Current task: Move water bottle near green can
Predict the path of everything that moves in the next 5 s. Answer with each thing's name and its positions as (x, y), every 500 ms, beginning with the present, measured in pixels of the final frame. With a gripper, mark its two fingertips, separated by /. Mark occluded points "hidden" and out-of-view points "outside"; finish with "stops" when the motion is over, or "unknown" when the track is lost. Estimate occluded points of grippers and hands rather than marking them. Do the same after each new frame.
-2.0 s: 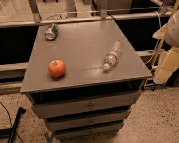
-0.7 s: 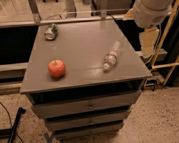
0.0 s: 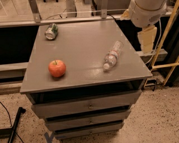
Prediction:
clear plastic water bottle: (113, 55) (113, 55) (113, 55) (114, 55) (115, 55) (116, 56) (117, 56) (116, 57) (116, 57) (114, 57) (114, 57)
robot gripper with yellow fingers: (121, 19)/(146, 54) (122, 22)/(152, 51) (123, 27)/(151, 54) (121, 34)/(147, 59) (117, 41)/(143, 63) (115, 47)/(139, 66) (120, 51)/(138, 66) (120, 51)/(138, 66) (115, 47)/(136, 65) (114, 44)/(140, 64) (113, 42)/(139, 64)

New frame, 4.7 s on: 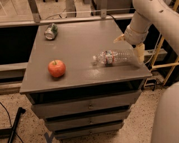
clear plastic water bottle: (114, 57) (114, 57) (114, 57) (114, 57) (114, 57) (113, 59) (114, 60) (112, 56) (106, 43) (106, 41) (102, 40)
robot gripper with yellow fingers: (114, 42)/(141, 64) (113, 42)/(139, 63) (112, 41)/(137, 63) (111, 42)/(134, 65) (109, 49)/(129, 72) (109, 52)/(124, 74) (111, 54)/(120, 71) (110, 52)/(117, 64) (102, 38)/(110, 50) (102, 36)/(109, 49) (98, 35)/(106, 47)

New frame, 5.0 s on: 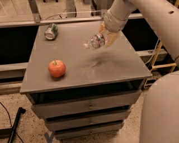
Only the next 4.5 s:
clear plastic water bottle: (102, 40) (87, 34) (82, 31) (77, 31) (66, 29) (61, 30) (61, 31) (61, 32) (63, 35) (65, 39)
robot gripper with yellow fingers: (98, 35)/(106, 47) (82, 29)/(92, 41) (76, 27)/(86, 38) (71, 26)/(81, 37) (59, 24)/(69, 34) (55, 25)/(65, 35) (55, 25)/(65, 36) (54, 23)/(66, 38) (56, 18)/(71, 40) (58, 13)/(76, 41)

